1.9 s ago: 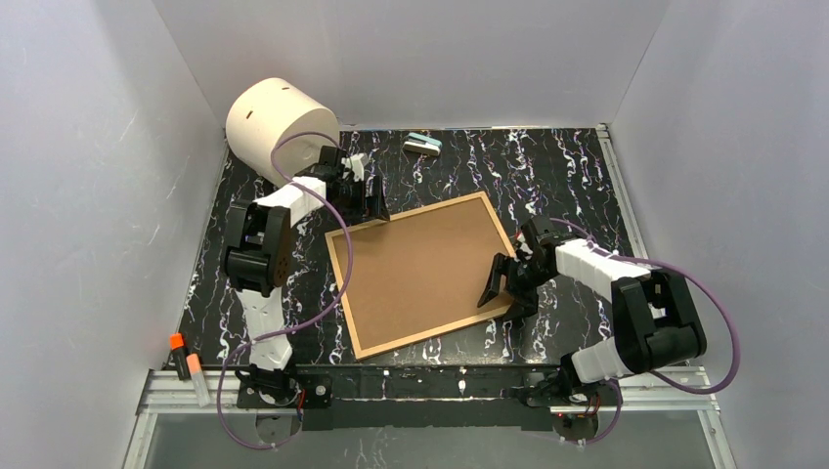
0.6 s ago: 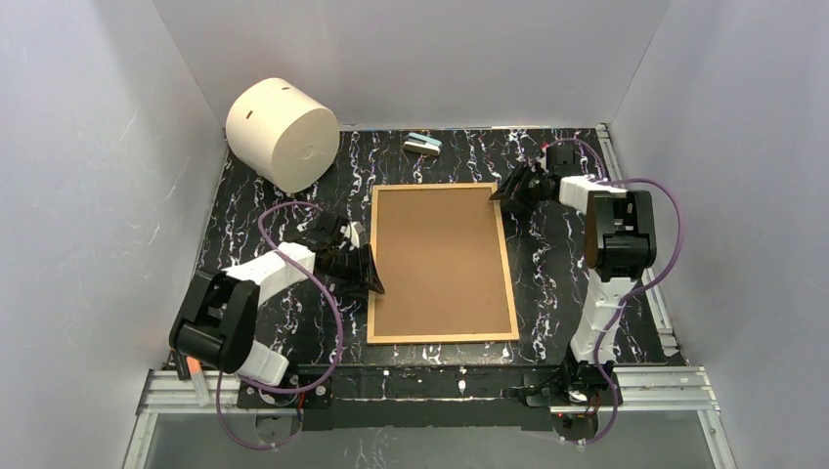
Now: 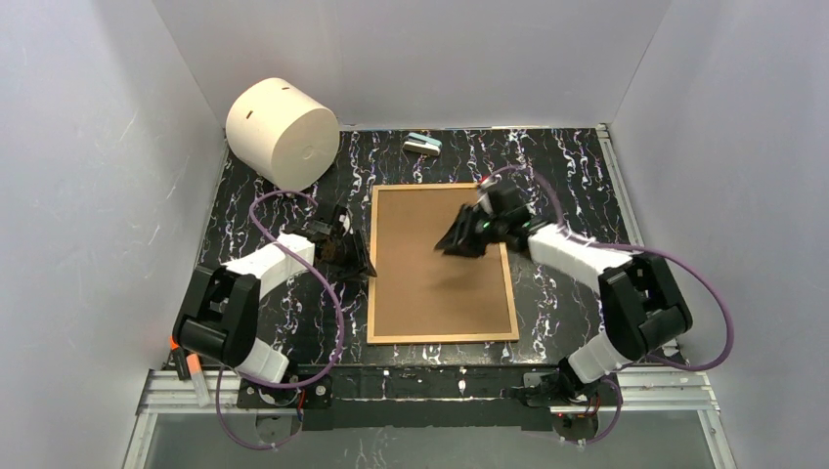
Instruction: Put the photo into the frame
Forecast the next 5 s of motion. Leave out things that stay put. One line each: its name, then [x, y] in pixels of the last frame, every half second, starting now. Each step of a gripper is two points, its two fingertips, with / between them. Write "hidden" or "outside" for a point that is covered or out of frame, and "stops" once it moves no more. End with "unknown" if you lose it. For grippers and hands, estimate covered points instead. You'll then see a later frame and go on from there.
robot's right gripper: [438, 244]/[446, 250] [383, 297]/[384, 298] [370, 290]/[370, 290] [374, 297]/[374, 298] [374, 298]/[375, 299] [379, 298]/[381, 299] [383, 298]/[384, 298] [377, 295]/[378, 295] stops

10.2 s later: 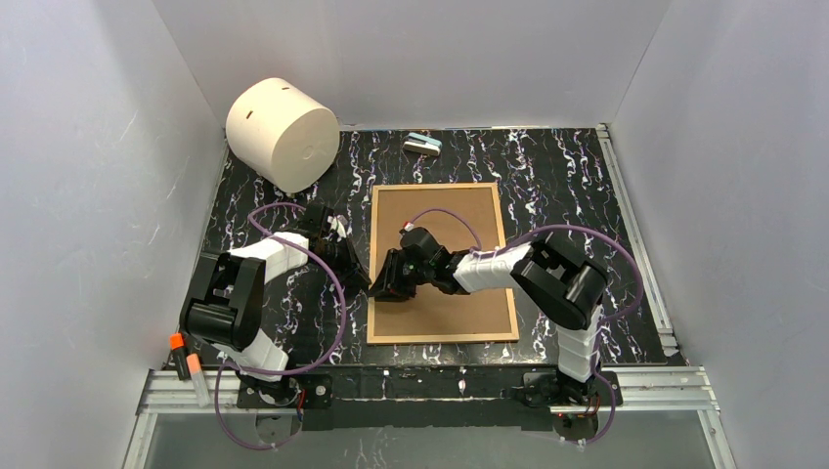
robot's right gripper: [371, 293]/[379, 297] [371, 292]/[380, 294] [386, 292]/[387, 292] [376, 296]/[377, 296] [378, 299]/[379, 299] [379, 300]/[381, 301] [382, 299]/[384, 300] [405, 286]/[410, 288] [386, 253]/[390, 255] [383, 249]/[384, 250] [379, 245]/[379, 246]

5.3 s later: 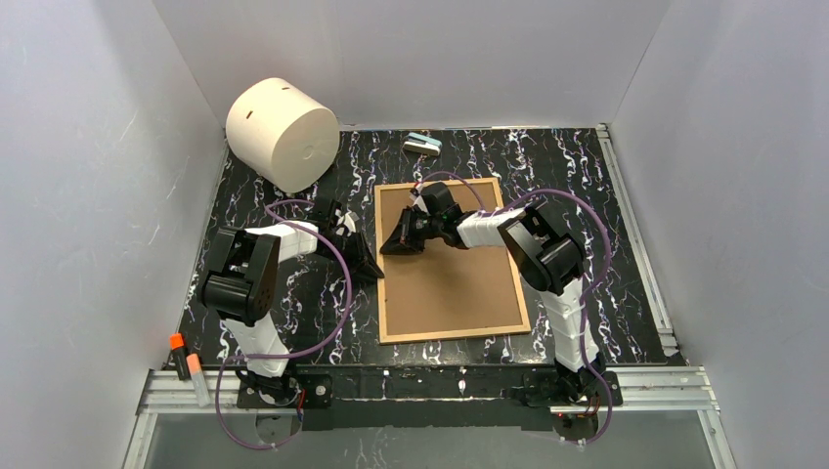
robot's left gripper: [380, 280]/[383, 278] [380, 280]/[383, 278] [380, 279]/[383, 277] [380, 273]/[384, 270] [381, 273]/[384, 271] [381, 273]/[384, 271] [381, 273]/[384, 271] [381, 273]/[384, 271] [377, 265]/[385, 261] [378, 253]/[390, 247] [391, 234]/[402, 228]
robot's right gripper: [382, 249]/[382, 249] [385, 251]/[386, 252] [389, 249]/[390, 249] [386, 208]/[388, 209] [380, 218]/[381, 219] [383, 216]/[384, 217] [386, 216]/[387, 216] [389, 215]/[391, 215] [478, 201]/[491, 209] [493, 250]/[518, 262] [484, 292]/[505, 307]

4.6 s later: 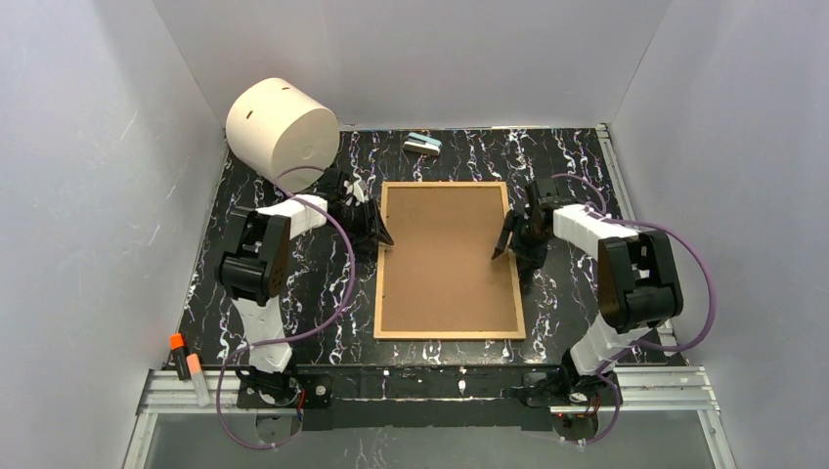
robot's left gripper: [381, 249]/[392, 243] [400, 227]/[411, 221] [423, 208]/[439, 202] [354, 200]/[379, 189] [353, 277]/[369, 266] [355, 280]/[365, 273] [355, 280]/[364, 275] [356, 280]/[365, 274] [356, 278]/[369, 270] [356, 275]/[380, 262] [367, 255]/[390, 241]
robot's right gripper: [493, 257]/[516, 269] [474, 307]/[493, 324] [450, 305]/[473, 323] [425, 276]/[441, 282] [382, 298]/[386, 299] [382, 313]/[384, 314] [382, 316]/[384, 316] [381, 318]/[389, 319] [415, 260]/[433, 265] [524, 224]/[552, 239] [521, 239]/[547, 254]

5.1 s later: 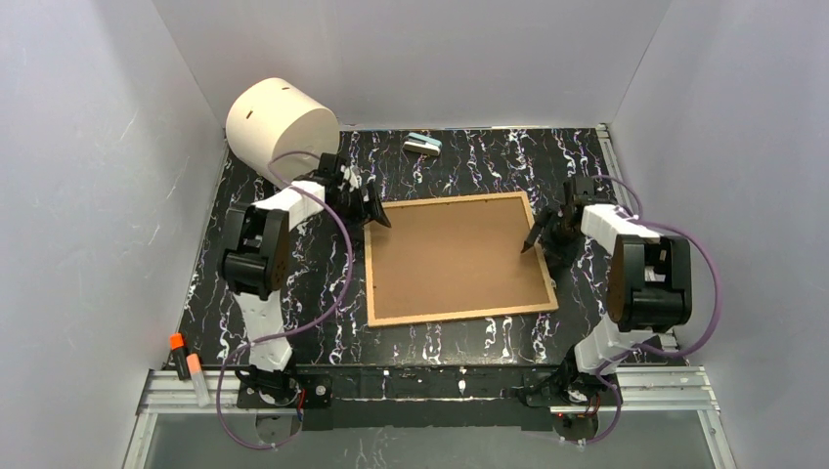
robot's left gripper: [369, 238]/[391, 225] [374, 214]/[397, 205] [354, 258]/[380, 250] [358, 310]/[387, 305] [390, 289]/[403, 284] [395, 263]/[401, 261] [382, 263]/[397, 257] [386, 283]/[396, 277] [392, 282]/[394, 280] stops
robot's right gripper: [522, 249]/[545, 264] [515, 260]/[537, 278] [509, 179]/[528, 195] [485, 176]/[503, 188] [490, 201]/[508, 212] [517, 247]/[532, 259] [512, 226]/[531, 242] [411, 239]/[418, 243] [390, 241]/[394, 244] [389, 252]/[393, 255] [394, 251]/[397, 253]

